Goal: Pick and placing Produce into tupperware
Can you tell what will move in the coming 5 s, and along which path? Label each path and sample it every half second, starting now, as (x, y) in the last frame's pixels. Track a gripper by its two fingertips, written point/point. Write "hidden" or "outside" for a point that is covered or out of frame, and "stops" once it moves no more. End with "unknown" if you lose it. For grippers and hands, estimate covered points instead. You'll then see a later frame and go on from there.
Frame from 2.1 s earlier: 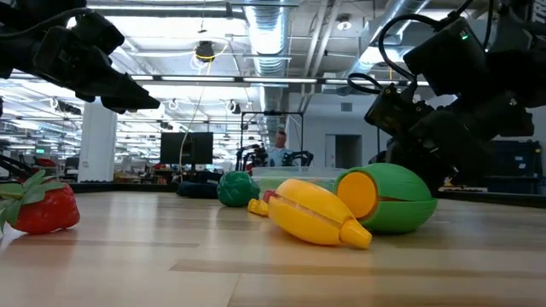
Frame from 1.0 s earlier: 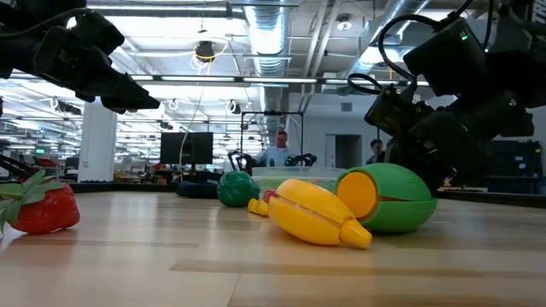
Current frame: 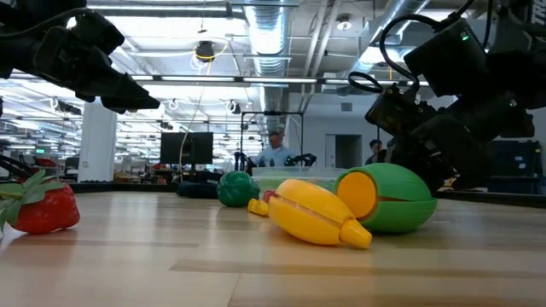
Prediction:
small red-orange toy produce: hidden hidden (347, 144) (335, 132) (318, 135) (303, 158) hidden hidden hidden hidden hidden
robot's left gripper: (159, 104)/(148, 95) (159, 103)/(148, 95) (159, 103)/(148, 95) (159, 103)/(148, 95) (160, 102)/(148, 93) (158, 102)/(146, 93) (158, 102)/(145, 93) (158, 102)/(145, 93) (161, 107)/(158, 98) (158, 110)/(162, 106) (162, 103)/(161, 106)
robot's right gripper: (352, 212)/(348, 212) (341, 187)/(338, 187) (328, 136)/(328, 136) (318, 131)/(319, 130) (303, 132)/(304, 132) (292, 167)/(294, 166) (296, 171)/(298, 170) (295, 170)/(299, 167) (303, 108)/(304, 109) (348, 102)/(341, 107) (363, 107)/(355, 111)

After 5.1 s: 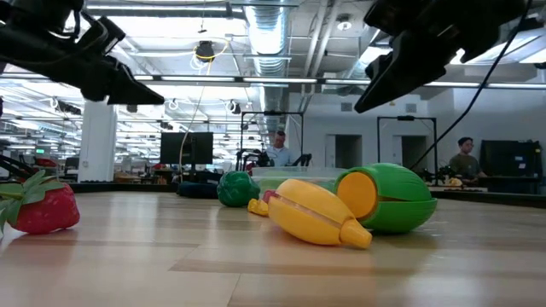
red toy strawberry with green leaves: (38, 205) (38, 205) (38, 205) (38, 205) (38, 205) (39, 205) (43, 205) (54, 203) (68, 201) (105, 196) (179, 159)
robot's left gripper: (163, 99)/(163, 101) (172, 111)/(160, 111) (109, 131)/(67, 105) (97, 130)/(38, 111) (84, 196)/(10, 186) (71, 223)/outside (83, 212)/outside (92, 216)/outside (88, 214)/(25, 210) (127, 205)/(80, 204) (198, 165)/(173, 165)
robot's right gripper: (365, 105)/(357, 110) (364, 104)/(357, 108) (353, 107)/(348, 109) (345, 105)/(341, 108) (342, 101)/(338, 104) (341, 100)/(338, 103) (341, 100)/(338, 103) (346, 96)/(341, 100) stops

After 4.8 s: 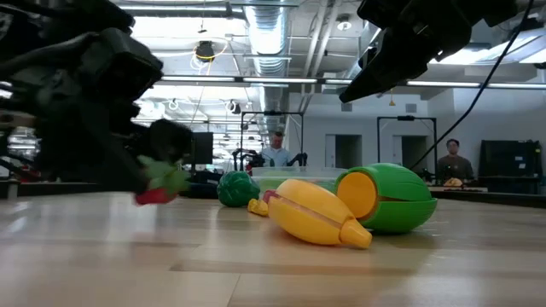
red toy strawberry with green leaves: (159, 182) (204, 139) (230, 123) (257, 108) (271, 120) (283, 135) (287, 149) (286, 160) (284, 178) (282, 184) (282, 185)
robot's left gripper: (176, 188)/(145, 189) (229, 122)/(219, 125) (243, 124)/(240, 128) (266, 107)/(264, 109) (269, 100)/(267, 100) (288, 125)/(286, 126) (295, 166)/(293, 167) (294, 167)/(292, 168) (295, 166)/(292, 167) (291, 113)/(283, 111) (236, 49)/(220, 40)
robot's right gripper: (346, 96)/(341, 100) (348, 99)/(343, 102) (347, 100)/(342, 103) (346, 107)/(342, 108) (347, 108)/(343, 109) (344, 103)/(339, 105) (348, 108)/(343, 109) (348, 109)/(344, 110) (348, 109)/(344, 110) (350, 111)/(345, 112) (348, 132)/(345, 134)

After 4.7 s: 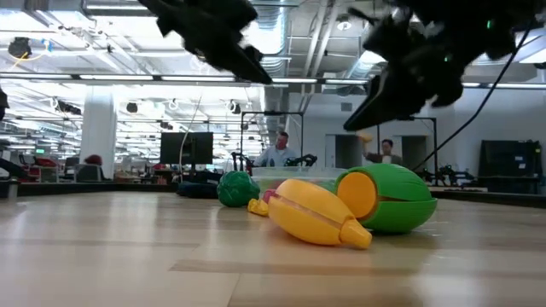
green toy corn with yellow end: (386, 199) (386, 199) (386, 199) (386, 199) (386, 199) (386, 199) (385, 199) (382, 198) (382, 198) (378, 198) (373, 197)
robot's left gripper: (271, 82)/(259, 76) (210, 36)/(191, 25) (166, 13)/(145, 1) (156, 2)/outside (157, 0)/outside outside (162, 4)/outside (162, 4)/outside (162, 4)/outside (162, 5)/outside (166, 12)/outside
robot's right gripper: (349, 130)/(345, 129) (350, 124)/(346, 127) (349, 132)/(342, 136) (337, 161)/(329, 166) (378, 142)/(358, 157) (401, 139)/(357, 158) (413, 155)/(359, 173) (410, 155)/(350, 177) (420, 155)/(355, 177) (404, 196)/(341, 211) (400, 204)/(337, 221)

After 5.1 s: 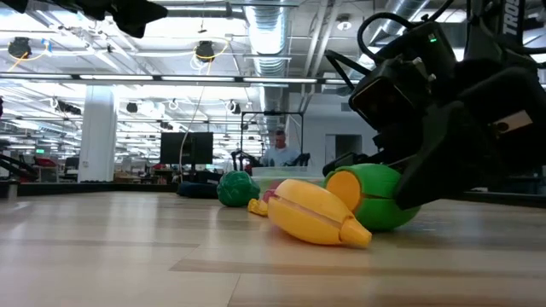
green toy corn with yellow end: (373, 197) (373, 197) (375, 198) (378, 196) (378, 168) (372, 113) (361, 101) (348, 100) (334, 100) (322, 120) (312, 144)
robot's right gripper: (400, 205)/(337, 221) (397, 207)/(340, 222) (393, 208)/(343, 221) (392, 209)/(345, 221) (400, 176)/(352, 195) (379, 112)/(341, 132) (341, 85)/(322, 98) (317, 100)/(312, 106) (312, 104)/(313, 107) (303, 122)/(307, 125) (293, 157)/(300, 158)

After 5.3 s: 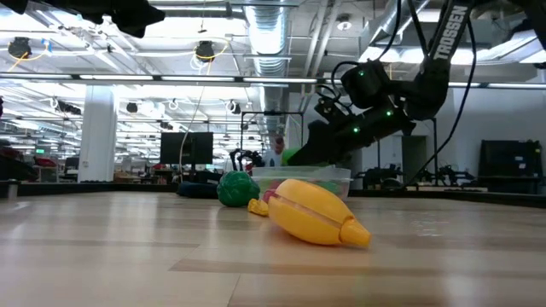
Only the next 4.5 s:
green toy corn with yellow end: (306, 159) (305, 160) (307, 167) (307, 177) (307, 178) stops
robot's left gripper: (163, 15)/(143, 2) (163, 17)/(142, 3) (163, 17)/(143, 3) (162, 20)/(141, 6) (161, 32)/(136, 16) (188, 104)/(172, 98) (210, 143)/(199, 141) (218, 190)/(214, 190) (230, 195)/(230, 194) (241, 203)/(243, 201)
robot's right gripper: (288, 164)/(296, 165) (287, 164)/(294, 165) (287, 165)/(295, 168) (283, 128)/(290, 134) (311, 97)/(309, 107) (368, 121)/(351, 137) (402, 126)/(377, 143) (414, 119)/(387, 136) (420, 116)/(392, 133) (426, 132)/(398, 146)

